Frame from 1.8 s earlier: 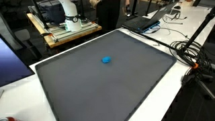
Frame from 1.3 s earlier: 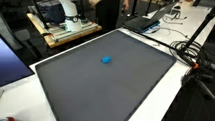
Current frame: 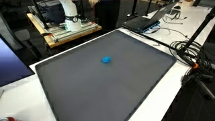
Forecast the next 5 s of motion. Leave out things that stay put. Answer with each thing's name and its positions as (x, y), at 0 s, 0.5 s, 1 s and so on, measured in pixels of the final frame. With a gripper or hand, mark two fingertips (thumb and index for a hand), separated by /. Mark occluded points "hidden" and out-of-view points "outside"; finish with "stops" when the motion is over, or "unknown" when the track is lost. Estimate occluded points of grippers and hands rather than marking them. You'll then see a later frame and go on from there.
wooden roller: hidden hidden (110, 0) (106, 5) (101, 11) (101, 14) (102, 17) (110, 20) (118, 18) (119, 20) (119, 24)
human hand on the right: outside outside (123, 11)/(123, 13) (125, 10)/(125, 12) (125, 9)/(125, 11) (120, 6)/(120, 8) (116, 3)/(118, 6) (116, 4)/(117, 6) outside outside (119, 1)/(119, 4)
gripper: outside outside outside outside outside outside outside outside outside outside/(128, 2) (127, 7)/(127, 12)

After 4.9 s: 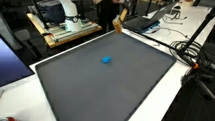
wooden roller: (119, 23) (118, 30) (114, 37) (110, 44) (107, 48) (105, 51) (100, 54) (89, 55) (83, 48) (86, 46) (86, 44)
human hand on the right: (118, 1)/(119, 3) (123, 3)/(123, 5) (123, 3)/(124, 5) (123, 3)/(123, 6) (123, 4)/(123, 6) stops
gripper: (127, 5)/(128, 10) (126, 15)/(127, 19) (121, 23)/(123, 23) (113, 30)/(118, 29) (104, 33)/(112, 32) (104, 34)/(111, 33) (96, 41)/(104, 41) (81, 43)/(89, 44) (74, 37)/(79, 40) (77, 33)/(82, 37) (76, 28)/(82, 30)

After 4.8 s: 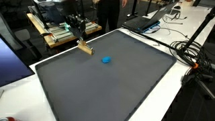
wooden roller: (85, 47) (88, 39) (98, 34) (107, 34) (111, 42) (108, 48) (107, 52) (107, 53) (108, 54) (108, 55) (108, 56)
gripper: (76, 33)/(81, 36) (79, 20)/(87, 21) (97, 11)/(106, 11) (101, 16)/(109, 15) (107, 28)/(114, 27) (105, 35)/(112, 34) (103, 39)/(110, 39) (104, 40)/(111, 40) (105, 41)/(112, 41) (105, 42)/(112, 42) (106, 43)/(113, 43)

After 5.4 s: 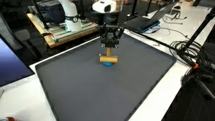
wooden roller: (109, 57) (109, 62) (109, 65) (108, 64) (107, 63) (108, 60) (109, 59) (110, 58) stops
gripper: (106, 44)/(113, 45) (106, 48)/(113, 49) (105, 51)/(113, 52) (105, 53)/(113, 53) (103, 51)/(111, 51) (104, 46)/(112, 46) (106, 46)/(113, 46) stops

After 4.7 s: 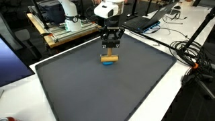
human hand on the right: (125, 1)/(126, 3) (125, 1)/(126, 3) (125, 1)/(126, 3) (125, 1)/(126, 3) (125, 1)/(126, 3) (124, 2)/(125, 4) (123, 2)/(124, 4) (122, 3)/(123, 5) (122, 4)/(123, 6) (123, 4)/(123, 6) (123, 2)/(124, 5)
gripper: (107, 45)/(114, 45) (107, 45)/(114, 45) (107, 44)/(114, 44) (107, 44)/(114, 44) (107, 44)/(113, 44) (106, 44)/(113, 44) (105, 45)/(112, 44) (104, 45)/(111, 45) (100, 45)/(108, 45) (102, 43)/(109, 43) (106, 45)/(113, 45)

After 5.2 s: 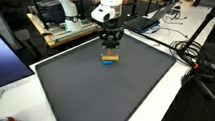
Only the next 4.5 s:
wooden roller: (110, 56) (110, 57) (110, 57) (110, 58) (110, 59) (109, 60) (108, 62) (104, 68) (97, 83) (95, 81)
human hand on the left: (99, 1)/(97, 3) (98, 1)/(97, 4) (98, 1)/(96, 4) (97, 2)/(95, 5) (95, 3)/(94, 6) (94, 3)/(93, 7) (94, 3)/(92, 7) (93, 3)/(91, 7) outside outside
gripper: (107, 45)/(114, 45) (107, 45)/(114, 46) (107, 46)/(114, 46) (107, 46)/(114, 47) (106, 47)/(113, 48) (105, 48)/(112, 49) (104, 49)/(111, 50) (101, 52)/(108, 54) (93, 65)/(101, 67) (89, 64)/(98, 64)

